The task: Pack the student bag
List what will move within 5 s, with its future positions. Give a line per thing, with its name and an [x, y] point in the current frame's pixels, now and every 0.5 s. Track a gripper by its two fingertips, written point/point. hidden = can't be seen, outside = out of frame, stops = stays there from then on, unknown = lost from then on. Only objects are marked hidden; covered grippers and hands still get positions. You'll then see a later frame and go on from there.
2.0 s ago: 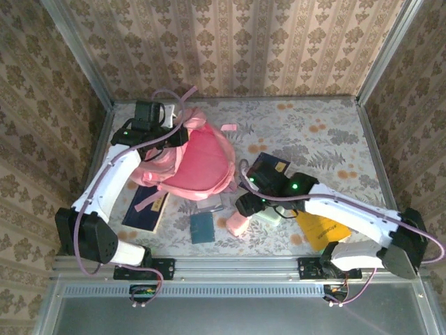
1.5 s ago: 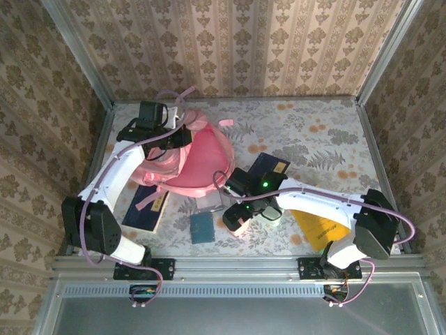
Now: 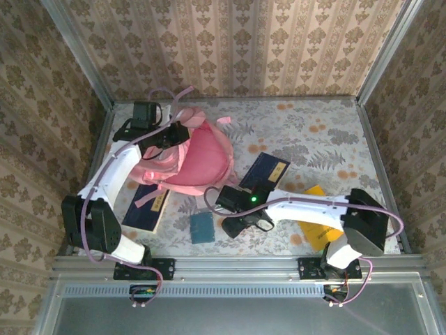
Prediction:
pink backpack: [180, 154] [180, 154] [192, 158] [188, 156] [185, 154] stops
mint green pencil case: [258, 211] [258, 211] [258, 211] [258, 211] [258, 211] [258, 211] [258, 211] [257, 212] [255, 214] [252, 207] [249, 184]
robot's left gripper: [189, 135]/[189, 135] [184, 131]/[185, 131] [185, 126]/[185, 126] [178, 121]/[179, 121] [173, 119]/[174, 119] [178, 127]/[178, 126] [180, 130]/[180, 130] stops
robot's right gripper: [232, 228]/[247, 214] [220, 178]/[238, 170] [182, 158]/[197, 148] [168, 162]/[186, 146] [191, 148]/[212, 128] [236, 183]/[258, 170] [248, 214]/[270, 201] [255, 219]/[276, 206] [250, 229]/[271, 216] [254, 224]/[268, 217] [251, 198]/[266, 193]

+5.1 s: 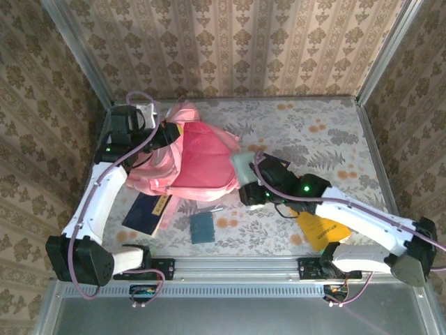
pink backpack: [183, 154] [187, 153] [191, 152] [195, 151] [189, 151] [181, 149] [170, 139] [163, 135] [159, 141] stops
mint green pencil case: [249, 179] [229, 170] [209, 161] [189, 152] [186, 151] [184, 150] hidden hidden hidden hidden hidden
robot's left gripper: [180, 129]/[181, 129] [183, 124]/[184, 123] [185, 117]/[186, 117] [181, 117]/[182, 117] [181, 120]/[181, 120] [181, 121]/[182, 121] [171, 108]/[171, 107] [151, 103]/[151, 102] [141, 109]/[142, 108] stops
robot's right gripper: [244, 193]/[259, 188] [193, 163]/[209, 165] [175, 152]/[196, 160] [176, 154]/[199, 158] [184, 149]/[209, 144] [219, 152]/[244, 143] [242, 171]/[264, 166] [240, 167]/[262, 164] [227, 136]/[243, 137] [222, 145]/[235, 145] [222, 152]/[229, 153]

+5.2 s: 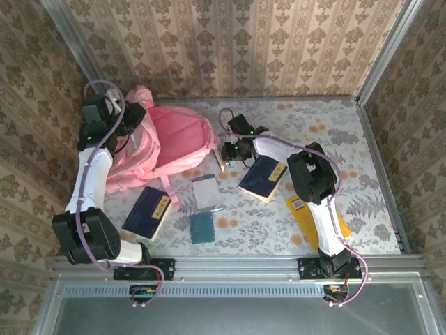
pink backpack: [160, 142] [165, 145] [169, 148] [173, 150] [175, 150] [177, 151] [189, 155] [203, 158] [203, 153] [192, 149] [190, 147]
blue and cream stapler: [224, 157] [230, 168] [235, 178] [243, 176] [252, 165] [261, 154] [242, 154] [213, 159] hidden hidden hidden
navy book with yellow label: [147, 213] [147, 213] [147, 213] [147, 214] [148, 214] [149, 215] [151, 216] [154, 217] [154, 217] [153, 217] [152, 222]
robot's left gripper: [144, 109]/[145, 108] [168, 115]/[169, 115] [168, 118]/[169, 118] [163, 119]/[164, 119] [164, 119]/[165, 119] [172, 121]/[173, 120] [193, 123]/[194, 123] [198, 124]/[199, 124] [196, 114]/[197, 113] [185, 116]/[186, 115] [182, 118]/[183, 117]
robot's right gripper: [225, 157]/[232, 157] [239, 174]/[246, 174] [235, 182]/[250, 181] [237, 181]/[248, 181] [239, 181]/[245, 181] [262, 163]/[268, 163] [240, 160]/[246, 160] [209, 164]/[215, 165] [173, 150]/[185, 154] [165, 161]/[185, 161] [189, 160]/[206, 153]

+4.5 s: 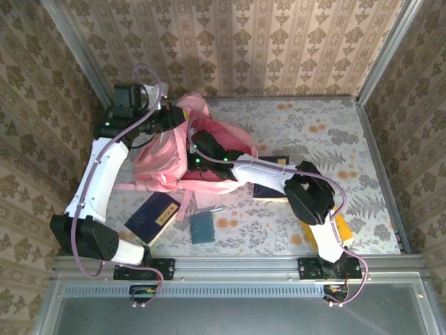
pink backpack: [192, 149] [190, 147] [188, 146] [181, 146] stops
teal wallet: [202, 228] [202, 228] [202, 228] [202, 228] [202, 228] [205, 228] [215, 229] [224, 229] [231, 230] [233, 230] [235, 230]
robot's left gripper: [186, 116]/[186, 115] [182, 118]/[183, 117] [179, 107]/[180, 107] [182, 114]/[182, 114] stops
robot's right gripper: [165, 161]/[185, 161] [189, 160]/[205, 153] [204, 184]/[216, 175] [197, 231]/[198, 229] [193, 229]/[194, 226] [200, 232]/[202, 228] [224, 233]/[227, 227] [210, 232]/[224, 212] [220, 230]/[235, 209] [223, 231]/[240, 212] [225, 228]/[247, 215]

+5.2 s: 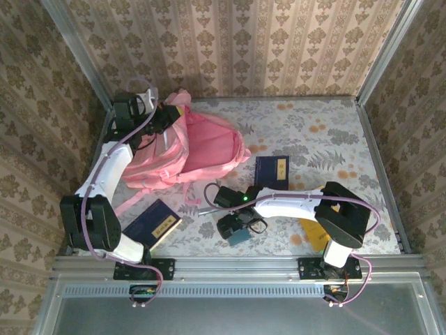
teal wallet: [236, 230] [240, 227] [244, 225] [243, 225] [244, 224] [247, 220] [250, 219] [249, 217] [247, 211] [246, 206] [239, 184]
robot's left gripper: [181, 112]/[182, 112] [182, 112]/[182, 112] [181, 112]/[182, 111] [181, 112]/[182, 111] [181, 112]/[182, 112] [189, 117]/[190, 117] [190, 119]/[191, 118] [190, 118]/[191, 118] [190, 118]/[191, 118] [190, 119]/[191, 118] [194, 119]/[194, 119]
robot's right gripper: [227, 231]/[248, 219] [229, 230]/[242, 223] [239, 223]/[250, 215] [240, 225]/[251, 212] [239, 225]/[246, 215] [240, 203]/[250, 197] [238, 224]/[254, 210] [241, 225]/[248, 217] [243, 221]/[249, 215] [246, 205]/[249, 204] [249, 198]/[250, 198]

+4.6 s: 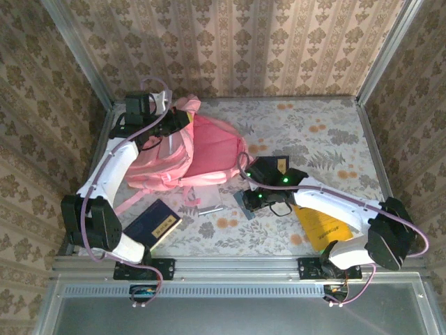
pink backpack: [184, 149] [191, 149] [197, 149] [199, 149] [201, 149] [197, 143] [191, 141] [178, 139] [176, 137] [175, 140] [171, 138]
teal wallet: [245, 204] [237, 178] [229, 152] hidden hidden hidden hidden hidden hidden hidden hidden
robot's left gripper: [191, 119]/[191, 119] [194, 118]/[194, 117] [198, 116]/[198, 116] [201, 117]/[201, 117] [195, 112]/[196, 112] [185, 108]/[185, 108] [182, 108]/[183, 108] [179, 105]/[180, 105] [180, 111]/[188, 108] [199, 121]/[212, 120] [224, 169]/[237, 170]
robot's right gripper: [246, 203]/[249, 202] [247, 194]/[248, 194] [236, 152]/[237, 153] [200, 145]/[201, 145] [173, 142]/[187, 149] [178, 143]/[195, 145] [197, 141]/[216, 138] [222, 148]/[241, 144] [254, 162]/[274, 162] [277, 166]/[295, 171] [266, 173]/[278, 176]

